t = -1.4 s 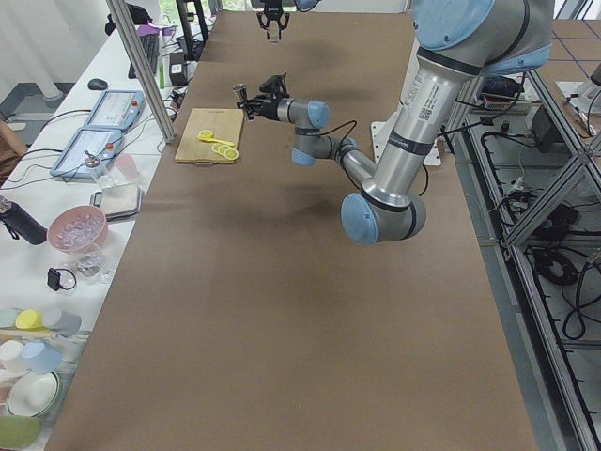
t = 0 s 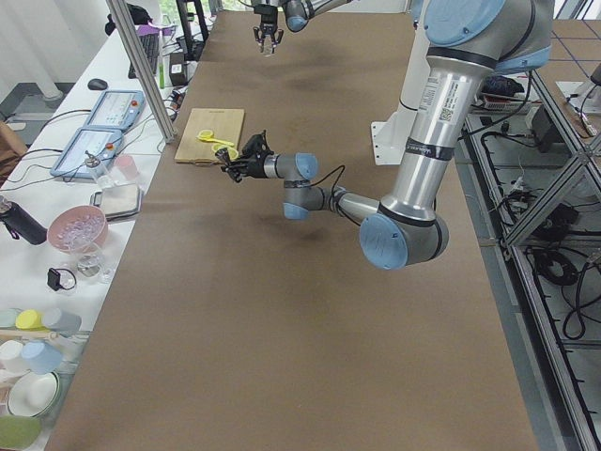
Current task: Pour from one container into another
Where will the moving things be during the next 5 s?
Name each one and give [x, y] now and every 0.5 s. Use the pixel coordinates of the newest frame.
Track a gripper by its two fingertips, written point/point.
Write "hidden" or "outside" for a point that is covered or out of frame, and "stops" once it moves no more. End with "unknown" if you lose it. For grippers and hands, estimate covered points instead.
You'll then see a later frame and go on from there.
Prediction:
steel jigger: [227, 166] [226, 166] [226, 166] [226, 166] [226, 168] [226, 170] [227, 181] [228, 192] [232, 201] [240, 207] [247, 214]
small clear glass: [269, 48] [271, 52] [273, 56] [276, 62] [278, 69] [281, 76] [282, 79] [283, 82] stops
robot's left gripper: [223, 168]/[226, 165] [215, 173]/[218, 169] [217, 170]/[220, 166] [217, 160]/[219, 157] [221, 159]/[223, 155] [219, 175]/[220, 171] [220, 192]/[219, 188] [221, 205]/[220, 200] [222, 212]/[220, 208] [233, 218]/[231, 213] [241, 220]/[239, 215]
robot's right gripper: [273, 57]/[264, 56] [275, 59]/[266, 58] [278, 64]/[269, 63] [280, 73]/[271, 72] [283, 81]/[274, 80] [285, 86]/[277, 85] [287, 90]/[279, 89] stops

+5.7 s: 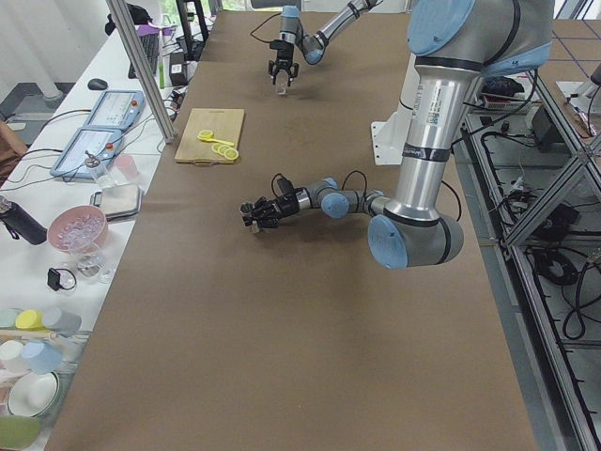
robot's left gripper: [245, 224]/[243, 220] [244, 224]/[243, 220] [244, 223]/[242, 218] [244, 221]/[243, 216] [246, 221]/[243, 215] [253, 224]/[247, 205] [254, 222]/[248, 203] [256, 222]/[250, 203] [264, 219]/[258, 199] [274, 212]/[269, 192] [278, 200]/[274, 179]
robot's right gripper: [289, 90]/[276, 88] [285, 79]/[271, 78] [283, 67]/[266, 66] [282, 51]/[269, 51] [285, 44]/[276, 41] [282, 22]/[281, 14] [298, 10]/[300, 1] [310, 5]/outside stops

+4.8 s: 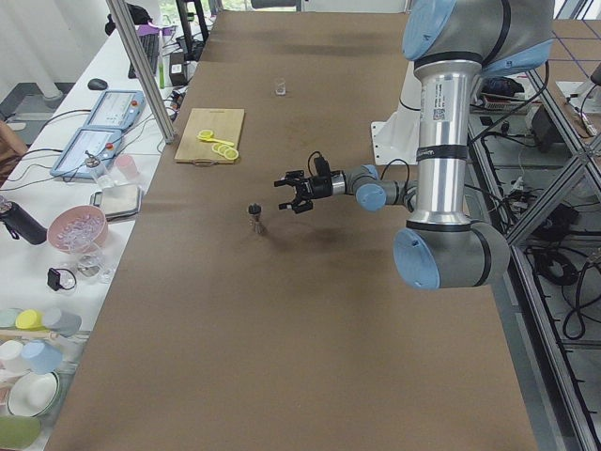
robot's left gripper: [278, 207]/[273, 186] [278, 184]/[276, 166] [274, 167]/[275, 153] [267, 169]/[271, 156] [254, 180]/[261, 167] [237, 190]/[246, 175] [235, 216]/[245, 196] [231, 248]/[243, 224] [244, 307]/[250, 275] [252, 333]/[255, 299] [250, 332]/[250, 297]

